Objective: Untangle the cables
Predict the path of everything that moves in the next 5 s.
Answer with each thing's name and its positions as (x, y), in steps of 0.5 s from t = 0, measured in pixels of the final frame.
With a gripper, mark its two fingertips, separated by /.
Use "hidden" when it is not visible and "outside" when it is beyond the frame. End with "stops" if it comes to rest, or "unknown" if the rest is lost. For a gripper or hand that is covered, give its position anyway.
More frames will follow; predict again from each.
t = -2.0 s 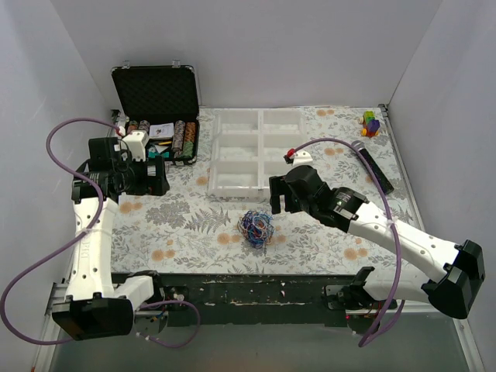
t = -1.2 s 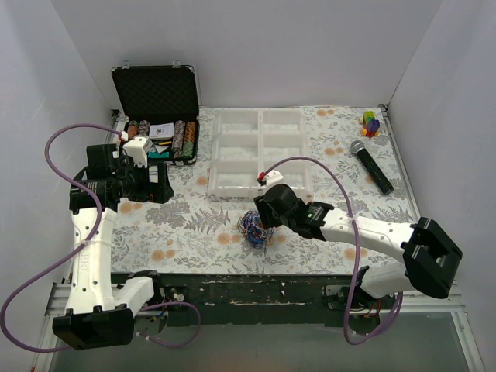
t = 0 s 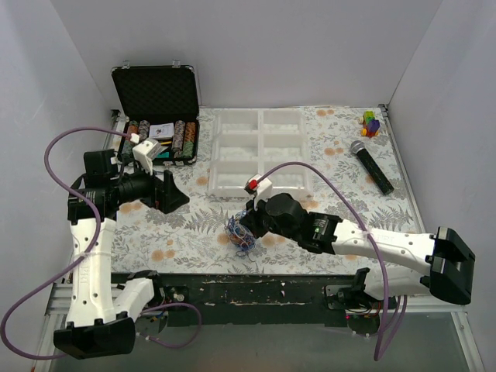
tangled multicolored cable bundle: (242, 232) (239, 235) (237, 239) (238, 241) (242, 241) stops
thin blue cable: (240, 227) (237, 229) (238, 231) (240, 232) (241, 229) (236, 223) (233, 218) (233, 198) (227, 182) (232, 168) (237, 171)
thin white cable: (242, 232) (239, 235) (237, 239) (238, 241) (242, 241) stops
robot's left gripper: (169, 187)/(189, 198) (208, 207)/(217, 228) (228, 216)/(231, 224) (233, 221)/(234, 225) (227, 216)/(233, 235) (228, 203)/(234, 232) (235, 201)/(239, 226) (240, 194)/(240, 195) (233, 159)/(233, 161) (238, 151)/(239, 152) (243, 153)/(244, 154)
robot's right gripper: (240, 220)/(240, 220) (230, 222)/(230, 222) (232, 224)/(232, 224) (237, 224)/(237, 224) (244, 209)/(244, 209) (233, 207)/(233, 207) (216, 195)/(216, 195) (221, 198)/(238, 183) (244, 234)/(262, 220) (262, 218)/(281, 208) (274, 215)/(293, 207)

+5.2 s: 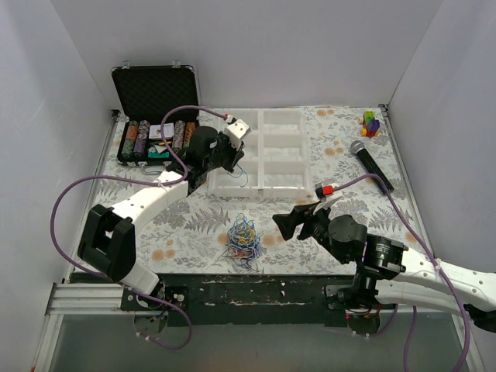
robot's left gripper: (243, 153)/(244, 154) (242, 159)/(244, 160) (240, 174)/(250, 185) (244, 149)/(259, 162) (242, 152)/(261, 159) (247, 152)/(260, 155) (255, 153)/(255, 154) (247, 172)/(248, 172) (240, 166)/(253, 173) (229, 162)/(242, 173) (198, 170)/(214, 177)
robot's right gripper: (274, 215)/(293, 207) (273, 215)/(293, 208) (273, 216)/(292, 208) (273, 216)/(292, 208) (277, 216)/(296, 208) (278, 216)/(296, 209) (277, 217)/(294, 210) (276, 218)/(293, 211) (275, 218)/(292, 211) (283, 195)/(303, 192) (257, 174)/(276, 170)

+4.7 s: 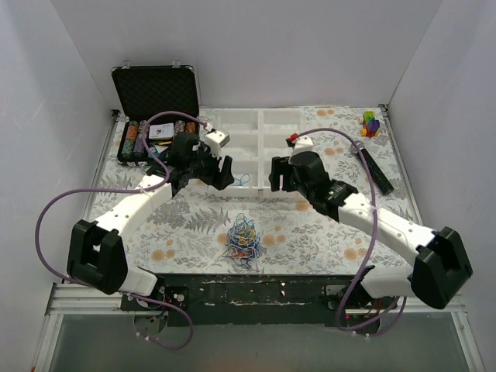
white compartment tray: (260, 153) (260, 153) (260, 157) (257, 163) (254, 168) (251, 173) stops
thin blue cable: (236, 181) (236, 181) (237, 187) (233, 193) (228, 199) (224, 205) stops
thin blue cable: (243, 235) (243, 235) (243, 235) (242, 236) (242, 236) (242, 237) (241, 236) (240, 235) (237, 231) (234, 228) (232, 225)
robot's left gripper: (219, 171)/(233, 179) (193, 175)/(209, 184) (191, 177)/(207, 188) (190, 179)/(205, 192) (191, 187)/(206, 200) (193, 192)/(207, 205) (193, 198)/(207, 212) (195, 201)/(207, 216) (206, 207)/(213, 227) (217, 208)/(217, 237) (226, 204)/(226, 230)
robot's right gripper: (270, 177)/(290, 173) (256, 182)/(273, 179) (260, 187)/(265, 186) (248, 202)/(264, 201) (242, 214)/(256, 212) (236, 224)/(249, 220) (234, 220)/(243, 218) (235, 216)/(235, 216) (229, 214)/(229, 214) (221, 210)/(221, 210) (216, 209)/(216, 209)

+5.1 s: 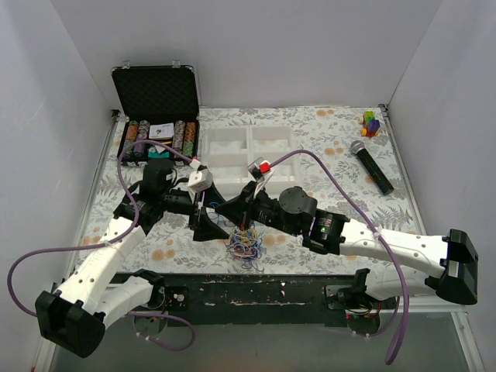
thin blue cable: (232, 224) (232, 222) (236, 220) (237, 215) (241, 198) (240, 185) (232, 178) (234, 189) (236, 199) (232, 202) (232, 202)
robot's left gripper: (232, 210)/(229, 236) (235, 222)/(233, 233) (234, 221)/(234, 222) (236, 217)/(236, 218) (236, 202)/(236, 203) (231, 171)/(231, 172) (227, 181)/(228, 182) (226, 189)/(227, 190) (227, 198)/(231, 207) (230, 177)/(238, 192) (224, 202)/(230, 221)
robot's right gripper: (215, 207)/(215, 207) (221, 199)/(221, 199) (228, 194)/(228, 194) (222, 198)/(232, 191) (247, 226)/(265, 214) (256, 228)/(275, 218) (266, 223)/(285, 216) (270, 222)/(289, 215) (271, 223)/(290, 216) (270, 223)/(289, 217) (259, 235)/(276, 228)

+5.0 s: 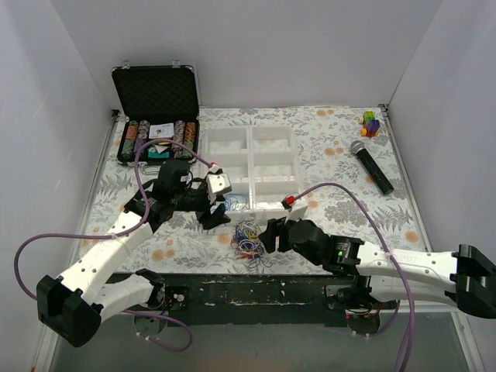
tangled multicolored cable bundle: (249, 241) (249, 241) (249, 241) (247, 243) (246, 243) (244, 244) (240, 241) (243, 227) (238, 236) (237, 238) (240, 241)
thin white cable: (249, 239) (249, 239) (249, 239) (247, 233) (245, 229) (242, 228) (241, 226) (242, 215) (240, 219) (240, 217) (237, 203)
robot's left gripper: (225, 200)/(230, 219) (223, 210)/(227, 228) (224, 213)/(229, 230) (234, 207)/(238, 226) (242, 207)/(240, 235) (252, 217)/(248, 236) (252, 221)/(251, 223) (253, 206)/(253, 207) (252, 211)/(251, 212) (252, 210)/(252, 211) (252, 182)/(252, 184)
robot's right gripper: (260, 235)/(276, 228) (255, 230)/(263, 226) (252, 220)/(252, 220) (250, 216)/(250, 216) (244, 206)/(244, 206) (236, 201)/(236, 201) (241, 198)/(247, 192) (259, 227)/(272, 217) (245, 229)/(257, 221) (239, 224)/(239, 223) (248, 234)/(248, 234)

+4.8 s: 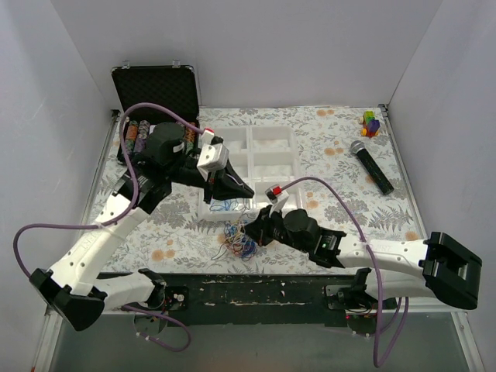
thin white cable: (241, 213) (232, 188) (223, 163) (207, 127) (191, 108) (210, 137) (235, 147) (263, 155) (274, 178) (273, 191) (274, 197)
robot's left gripper: (254, 195)/(254, 196) (248, 164)/(248, 166) (243, 125)/(243, 127) (223, 77)/(224, 80) (189, 17)/(192, 19) (233, 85)/(234, 87) (257, 116)/(258, 118) (287, 129)/(287, 131) (301, 150)/(301, 151) (305, 166)/(305, 167) (303, 174)/(303, 176)
robot's right gripper: (241, 228)/(241, 228) (251, 238)/(251, 238) (256, 247)/(256, 247) (258, 253)/(258, 253) (257, 253)/(257, 253) (251, 231)/(260, 227) (281, 220)/(290, 217) (302, 215)/(311, 214) (310, 212)/(319, 211) (314, 211)/(323, 210) (315, 211)/(324, 210)

